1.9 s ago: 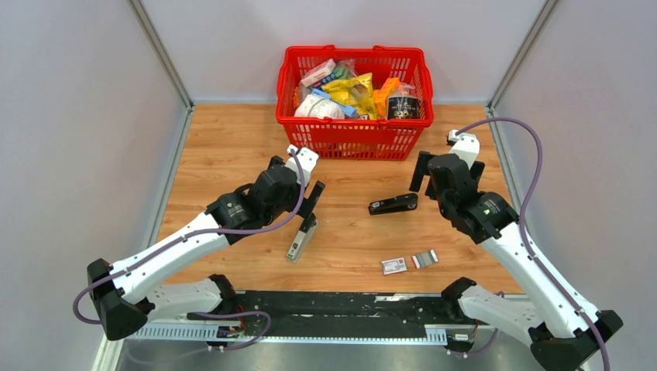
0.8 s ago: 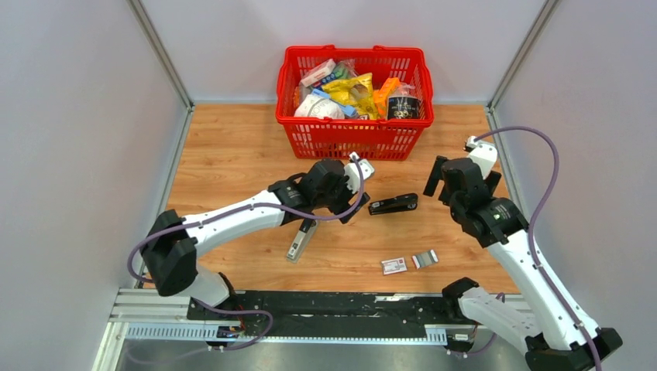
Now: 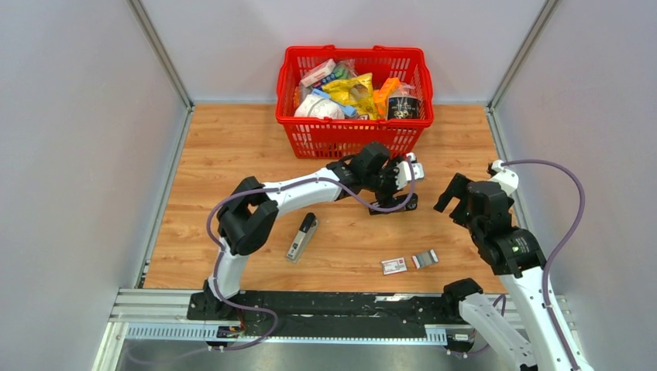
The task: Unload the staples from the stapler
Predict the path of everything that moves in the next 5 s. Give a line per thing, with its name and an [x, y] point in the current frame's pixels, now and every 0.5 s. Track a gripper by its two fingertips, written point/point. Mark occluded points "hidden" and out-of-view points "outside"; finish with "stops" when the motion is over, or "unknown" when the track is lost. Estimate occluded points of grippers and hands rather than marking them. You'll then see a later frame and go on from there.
black stapler: [393, 204] [393, 204] [393, 204] [392, 203] [391, 202] [378, 202] [368, 206] [358, 228] [357, 235] [356, 233] [352, 229]
robot's left gripper: [400, 184]/[405, 209] [404, 193]/[408, 215] [409, 188]/[413, 210] [411, 193]/[413, 206] [409, 195]/[411, 202] [393, 192]/[395, 198] [384, 187]/[387, 193] [372, 207]/[372, 214] [371, 215]/[370, 221] [370, 211]/[368, 217] [370, 207]/[368, 213]
robot's right gripper: [442, 197]/[474, 211] [440, 200]/[471, 214] [438, 202]/[469, 215] [437, 203]/[468, 216] [437, 203]/[468, 216] [434, 199]/[466, 211] [417, 201]/[448, 204] [391, 204]/[409, 198] [375, 219]/[378, 215] stops

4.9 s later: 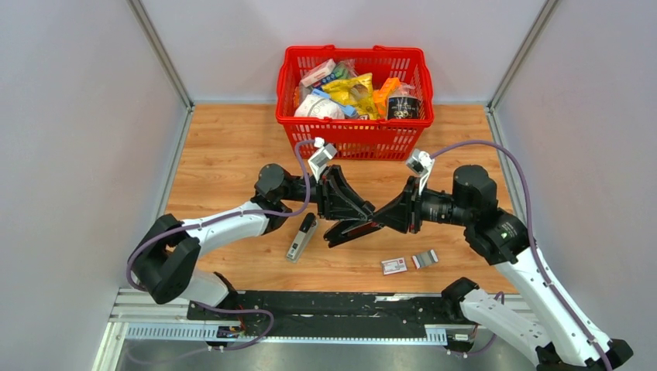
black stapler: [353, 230] [347, 223] [343, 222] [341, 224] [340, 227] [339, 230] [335, 228] [338, 226] [338, 223] [338, 215] [338, 212]
robot's left gripper: [370, 208]/[368, 214] [369, 205]/[367, 210] [367, 204]/[365, 210] [366, 206]/[364, 212] [365, 208]/[363, 215] [364, 212]/[362, 218] [362, 216]/[361, 222] [357, 173]/[356, 180] [356, 170]/[355, 178] stops
robot's right gripper: [373, 217]/[375, 214] [365, 220]/[367, 216] [359, 220]/[361, 216] [357, 224]/[359, 220] [355, 227]/[356, 224] [354, 232]/[355, 228] [352, 236]/[353, 233] [349, 268]/[350, 265] [354, 263]/[355, 260] [365, 256]/[371, 250] [374, 228]/[376, 227]

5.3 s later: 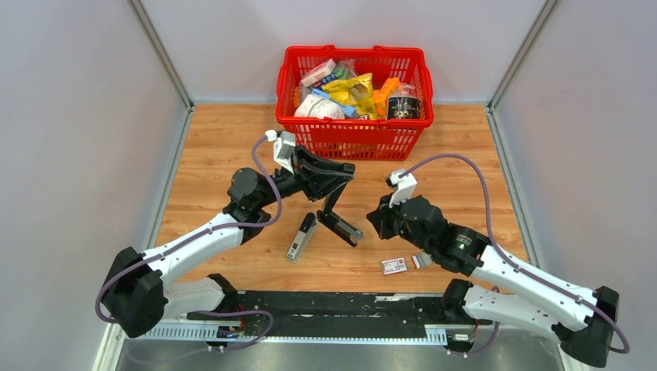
black stapler: [338, 211] [337, 211] [336, 211] [333, 213] [331, 216] [331, 220] [332, 223] [341, 214] [345, 204] [344, 196] [346, 192]
robot's left gripper: [350, 166]/[352, 173] [348, 163]/[352, 168] [347, 162]/[351, 165] [348, 163]/[353, 165] [351, 158]/[357, 160] [350, 181]/[357, 183] [350, 185]/[357, 187] [348, 181]/[355, 184] [342, 172]/[349, 175] [336, 164]/[343, 168] [341, 158]/[347, 161]
robot's right gripper: [368, 215]/[368, 215] [353, 211]/[353, 211] [342, 224]/[342, 224] [334, 234]/[334, 234] [330, 235]/[330, 235] [330, 233]/[330, 233] [330, 235]/[330, 235] [343, 228]/[343, 228] [363, 227]/[363, 227] [359, 241]/[359, 241] [357, 226]/[357, 226]

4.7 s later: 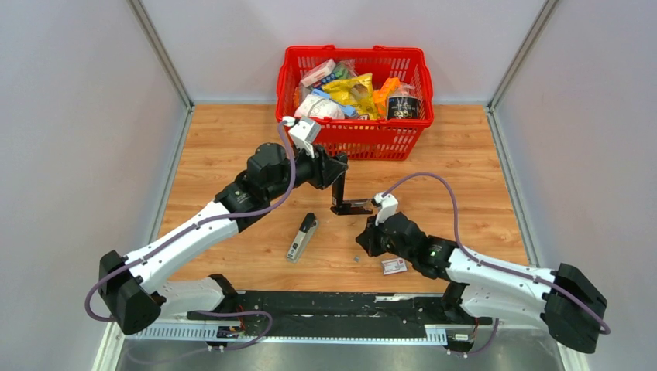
black stapler: [345, 193] [347, 192] [351, 191] [353, 191] [358, 204] [363, 214] [357, 209] [358, 208] [358, 212] [325, 190] [287, 189]
robot's left gripper: [339, 160]/[346, 164] [337, 159]/[344, 163] [337, 163]/[343, 167] [346, 172]/[351, 176] [354, 182]/[358, 187] [358, 192]/[360, 199] [359, 192]/[361, 199] [357, 187]/[359, 194] [359, 200]/[361, 207] [326, 165]/[334, 170] [277, 174]/[286, 177]
robot's right gripper: [356, 239]/[356, 239] [361, 217]/[361, 217] [365, 202]/[365, 202] [353, 192]/[353, 192] [375, 189]/[375, 189] [384, 199]/[384, 199] [355, 195]/[355, 195] [353, 191]/[353, 191] [387, 194]/[387, 194] [399, 201]/[399, 201] [383, 209]/[383, 209]

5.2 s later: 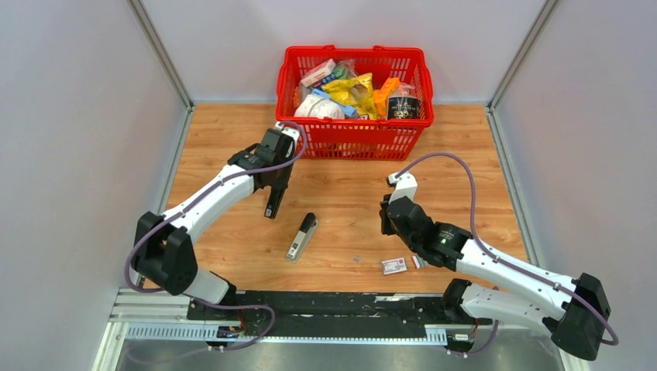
black stapler: [276, 195] [270, 207] stops
grey stapler with black tip: [302, 237] [302, 237] [302, 237] [302, 237] [302, 237] [302, 237] [302, 237] [303, 237] [308, 239] [328, 238] [335, 247]
robot's left gripper: [275, 179]/[283, 181] [271, 188]/[278, 190] [268, 187]/[281, 190] [276, 176]/[298, 183] [288, 198]/[310, 208] [296, 207]/[317, 218] [299, 214]/[318, 226] [308, 220]/[312, 222] [316, 222]/[321, 225] [337, 220]/[340, 224] [343, 229]/[344, 234]
robot's right gripper: [381, 212]/[381, 212] [374, 214]/[377, 213] [369, 215]/[380, 212] [368, 214]/[383, 211] [368, 216]/[384, 213] [368, 217]/[384, 214] [368, 217]/[384, 214] [369, 220]/[385, 217] [371, 220]/[387, 217] [370, 222]/[376, 219] [356, 234]/[362, 227]

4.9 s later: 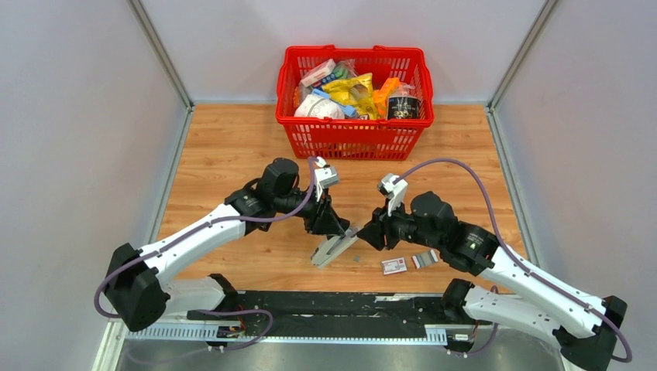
grey stapler with black tip: [335, 245] [336, 254] [337, 260] [338, 264] [337, 263] [332, 254] [331, 236] [336, 217] [333, 221] stops
robot's left gripper: [343, 227]/[344, 232] [345, 236]/[344, 242] [347, 242]/[346, 248] [347, 247]/[345, 253] [343, 239]/[342, 246] [336, 226]/[336, 233] [333, 187]/[335, 195] [331, 174]/[334, 182] [331, 178]/[335, 185] [334, 183]/[338, 189] [333, 183]/[337, 190]
robot's right gripper: [358, 233]/[364, 227] [356, 239]/[361, 230] [352, 251]/[356, 240] [349, 255]/[350, 252] [357, 260]/[357, 258] [359, 263]/[359, 261] [354, 275]/[355, 274] [356, 274]/[356, 274] [358, 246]/[358, 246] [354, 227]/[354, 227] [337, 222]/[337, 222]

